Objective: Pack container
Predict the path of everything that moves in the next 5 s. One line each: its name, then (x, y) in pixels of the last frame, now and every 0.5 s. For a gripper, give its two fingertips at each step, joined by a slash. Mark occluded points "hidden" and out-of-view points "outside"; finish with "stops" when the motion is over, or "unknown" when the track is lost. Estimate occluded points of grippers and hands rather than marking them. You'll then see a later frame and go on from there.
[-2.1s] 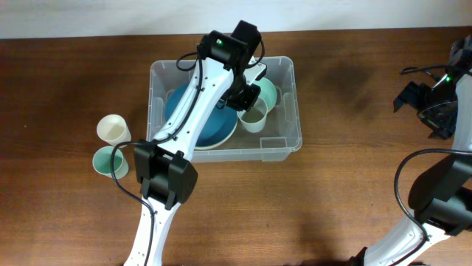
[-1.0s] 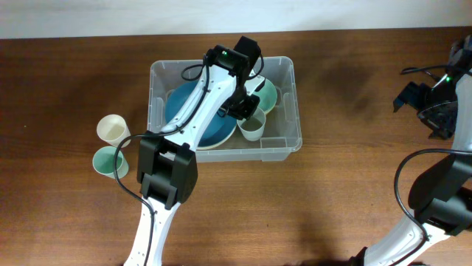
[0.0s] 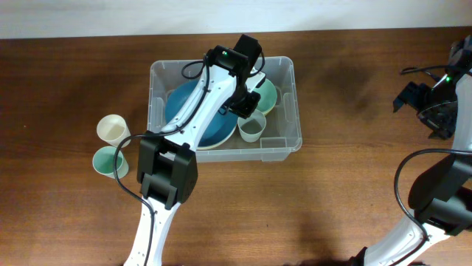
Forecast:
cream cup: (114, 131) (114, 131) (114, 131) (114, 131) (113, 130) (111, 128) (108, 114) (128, 72) (247, 91) (259, 112) (254, 114)
robot's left gripper: (238, 109)/(248, 114) (197, 68)/(225, 76) (87, 80)/(117, 69) (82, 140)/(105, 125) (86, 140)/(107, 126) (93, 133)/(100, 128) (96, 128)/(96, 128) (110, 62)/(110, 62) (239, 88)/(239, 88) (247, 105)/(247, 105) (241, 104)/(242, 104)

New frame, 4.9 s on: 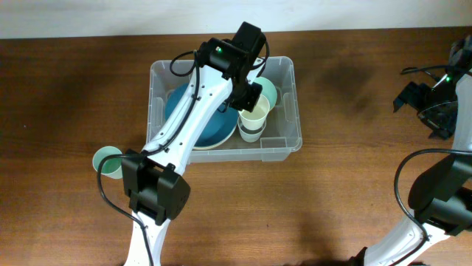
mint green cup: (111, 163) (111, 163) (111, 163) (111, 163) (111, 163) (111, 163) (111, 161) (95, 133) (124, 91) (263, 87) (259, 98)
robot's left gripper: (242, 104)/(242, 104) (232, 103)/(252, 110) (178, 70)/(209, 75) (77, 145)/(110, 127) (72, 190)/(94, 165) (82, 182)/(100, 159) (98, 175)/(104, 167) (94, 167)/(94, 167) (108, 60)/(108, 60) (247, 86)/(247, 86) (240, 101)/(240, 101)

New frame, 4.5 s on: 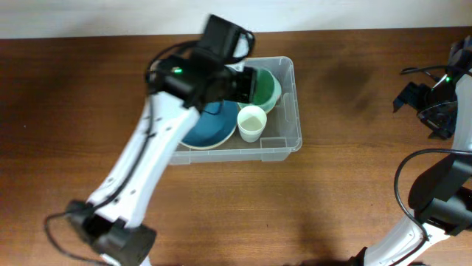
mint green cup: (263, 87) (259, 98) (255, 109) (251, 120) stops
robot's left gripper: (247, 86)/(247, 86) (240, 101)/(240, 101) (237, 104)/(239, 104) (218, 102)/(254, 108) (141, 115)/(187, 109) (104, 179)/(154, 170) (107, 178)/(157, 173) (132, 140)/(174, 146) (114, 158)/(159, 161) (122, 163)/(165, 169) (125, 166)/(166, 172)

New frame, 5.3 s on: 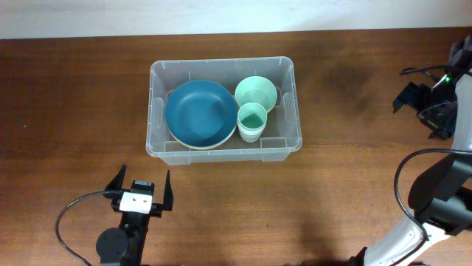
robot's right gripper: (395, 111)/(427, 135) (395, 112)/(427, 135) (393, 100)/(427, 123) (372, 113)/(415, 131) (344, 138)/(386, 137) (327, 161)/(368, 151) (323, 162)/(363, 153) (321, 166)/(359, 158) stops

